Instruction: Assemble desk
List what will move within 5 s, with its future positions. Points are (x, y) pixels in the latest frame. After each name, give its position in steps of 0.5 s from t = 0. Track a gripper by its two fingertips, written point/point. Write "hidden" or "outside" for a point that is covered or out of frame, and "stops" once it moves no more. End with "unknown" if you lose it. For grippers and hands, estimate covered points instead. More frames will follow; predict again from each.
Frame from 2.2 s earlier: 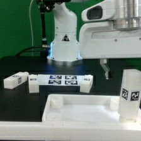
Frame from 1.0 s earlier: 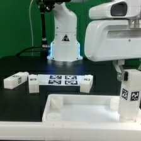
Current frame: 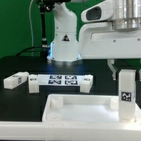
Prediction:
white square tabletop: (93, 111) (93, 111) (93, 111) (93, 111) (93, 111) (93, 111) (89, 111) (88, 111) (91, 111) (93, 111) (93, 111)
gripper: (121, 79)/(136, 80) (123, 79)/(134, 80) (117, 78)/outside (115, 78)/outside (114, 80)/outside (114, 81)/(138, 77) (120, 80)/(133, 78) (120, 80)/(132, 78) (121, 81)/(135, 80) (122, 80)/(135, 81) (122, 80)/(135, 82)

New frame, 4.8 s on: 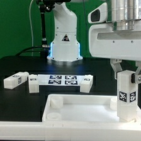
gripper: (123, 80)/(135, 82) (116, 78)/outside (115, 79)/outside (116, 80)/outside (119, 81)/(139, 78) (124, 80)/(135, 78) (122, 80)/(136, 80) (123, 80)/(137, 81) (125, 79)/(136, 82) (124, 79)/(135, 82) (116, 79)/outside

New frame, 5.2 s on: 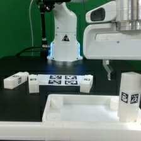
gripper: (116, 80)/outside (118, 81)/outside (118, 83)/outside (125, 82)/(137, 81) (124, 82)/(138, 81) (123, 81)/(137, 82) (125, 81)/(136, 83) (126, 80)/(136, 83) (117, 80)/outside (115, 81)/outside (117, 81)/outside

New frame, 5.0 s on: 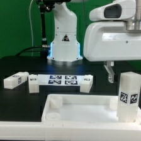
white table leg: (129, 97) (129, 97) (129, 97) (127, 97) (126, 97) (123, 97) (120, 96) (118, 95) stops
white square tabletop: (92, 111) (92, 111) (91, 111) (89, 111) (88, 110) (86, 110) (83, 109) (82, 108) stops
gripper: (117, 81)/outside (120, 84)/(140, 80) (126, 83)/(135, 81) (124, 83)/(137, 82) (122, 82)/(136, 83) (112, 81)/(126, 83) (104, 80)/(131, 85) (90, 61)/(118, 63) (87, 61)/(114, 64) (77, 66)/(102, 68) (71, 69)/(95, 71)

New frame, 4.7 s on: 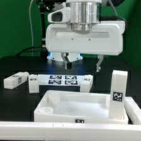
gripper: (70, 69)/(94, 71) (65, 72)/(87, 73) (64, 75)/(84, 77) (67, 74)/(86, 75) (70, 74)/(89, 74) (71, 76)/(90, 76) (74, 77)/(94, 78) (74, 78)/(93, 79) (75, 85)/(94, 86) (77, 87)/(92, 87) (81, 87)/(89, 87)

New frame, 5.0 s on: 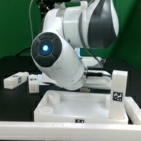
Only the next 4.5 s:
white table leg: (86, 84) (81, 76) (76, 68) (74, 64) (70, 66) (65, 68) (54, 70) (50, 72) (44, 76) (46, 83)
gripper: (81, 87)/(89, 87) (75, 74)/(84, 75) (71, 73)/(80, 73) (67, 61)/(78, 60) (64, 61)/(76, 60) (58, 50)/(71, 49) (48, 50)/(61, 49) (44, 51)/(57, 50) (37, 53)/(51, 53) (41, 62)/(54, 62)

